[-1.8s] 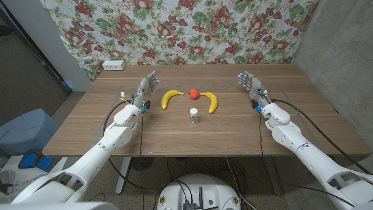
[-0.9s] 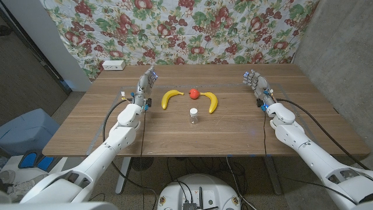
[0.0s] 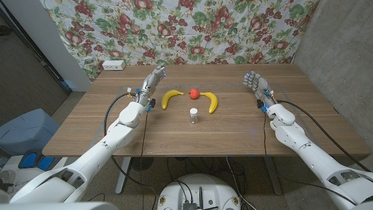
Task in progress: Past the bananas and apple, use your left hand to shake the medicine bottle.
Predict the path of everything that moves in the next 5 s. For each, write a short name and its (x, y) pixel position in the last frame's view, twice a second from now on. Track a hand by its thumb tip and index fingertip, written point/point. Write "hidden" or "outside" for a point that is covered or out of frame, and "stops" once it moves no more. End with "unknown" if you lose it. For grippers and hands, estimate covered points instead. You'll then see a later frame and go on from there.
left hand: (163, 68)/(161, 65) (169, 69)/(168, 65) (175, 72)/(175, 67) (181, 76)/(182, 69) (184, 81)/(186, 73) (188, 86)/(189, 77) (190, 91)/(192, 80) (191, 95)/(194, 83) (193, 100)/(195, 87) (193, 104)/(195, 90) (194, 109)/(195, 93)
right hand: (253, 72)/(247, 74) (253, 73)/(247, 75) (254, 74)/(248, 76) (255, 74)/(249, 76) (257, 75)/(251, 77) (258, 76)/(253, 78) (259, 77)/(253, 79) (261, 78)/(254, 80) (262, 79)/(256, 81) stops

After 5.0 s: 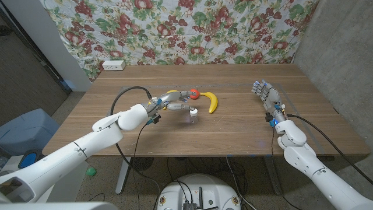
left hand: (194, 109)/(195, 93) (192, 111)/(196, 97) (190, 113)/(196, 100) (190, 114)/(196, 102) (191, 115)/(196, 104) (191, 116)/(197, 106) (193, 116)/(197, 108) (194, 116)/(196, 109) (194, 116)/(195, 109) (192, 113)/(193, 107) (191, 109)/(191, 102)

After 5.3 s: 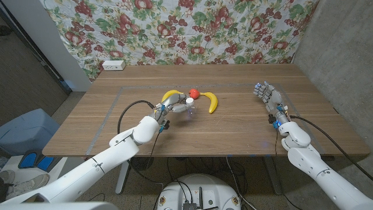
clear medicine bottle with white cap: (191, 106) (188, 102) (185, 99) (181, 96) (178, 94) (174, 92) (170, 89) (166, 86) (159, 83) (155, 82) (159, 82)
left hand: (192, 106)/(189, 99) (190, 102)/(186, 95) (188, 99)/(182, 92) (185, 96)/(178, 90) (180, 93)/(174, 89) (175, 90)/(171, 88) (170, 87)/(166, 85) (165, 84)/(162, 83) (159, 80)/(155, 80) (155, 79)/(151, 79) (158, 79)/(154, 80)
right hand: (265, 82)/(258, 83) (263, 81)/(257, 83) (262, 80)/(255, 82) (261, 80)/(254, 81) (260, 79)/(253, 81) (259, 79)/(252, 80) (257, 79)/(251, 80) stops

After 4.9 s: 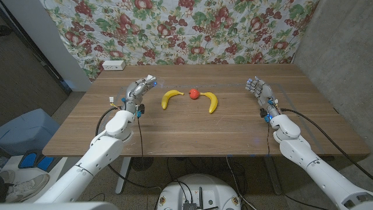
clear medicine bottle with white cap: (157, 81) (166, 86) (173, 91) (172, 91) (166, 85) (156, 79) (153, 76) (160, 80) (169, 86) (174, 89) (170, 85)
left hand: (156, 78)/(152, 79) (165, 82)/(162, 83) (173, 88)/(171, 89) (172, 87)/(170, 89) (165, 82)/(162, 82) (155, 76)/(152, 76) (152, 74)/(148, 75) (158, 77)/(155, 77) (168, 82)/(166, 83) (173, 85)/(171, 86) (169, 82)/(167, 83)

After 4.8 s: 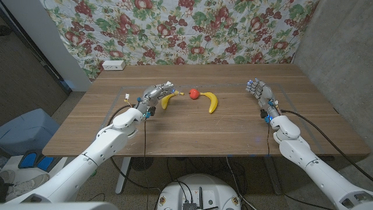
clear medicine bottle with white cap: (174, 89) (165, 80) (157, 75) (164, 79) (171, 84) (175, 88) (172, 85) (164, 80) (165, 79) (169, 80) (172, 83)
left hand: (173, 85)/(171, 86) (164, 77)/(161, 78) (156, 72)/(153, 73) (163, 76)/(160, 77) (170, 81)/(168, 82) (175, 84)/(172, 85) (171, 81)/(168, 82) (163, 76)/(160, 77) (164, 76)/(161, 77) (167, 76)/(164, 77) (172, 79)/(169, 80)

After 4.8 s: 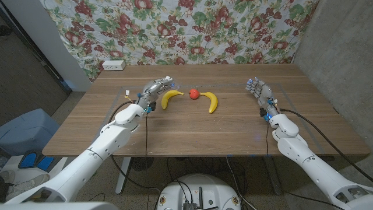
clear medicine bottle with white cap: (173, 83) (172, 82) (170, 80) (167, 78) (166, 78) (172, 82) (178, 88) (178, 88) (173, 85) (166, 80) (159, 75)
left hand: (173, 79)/(170, 80) (171, 78)/(168, 79) (169, 76)/(166, 77) (165, 74)/(162, 76) (164, 74)/(161, 75) (171, 78)/(168, 79) (177, 84)/(175, 85) (178, 84)/(175, 85) (172, 81)/(169, 82) (165, 77)/(161, 77) (157, 72)/(153, 73)

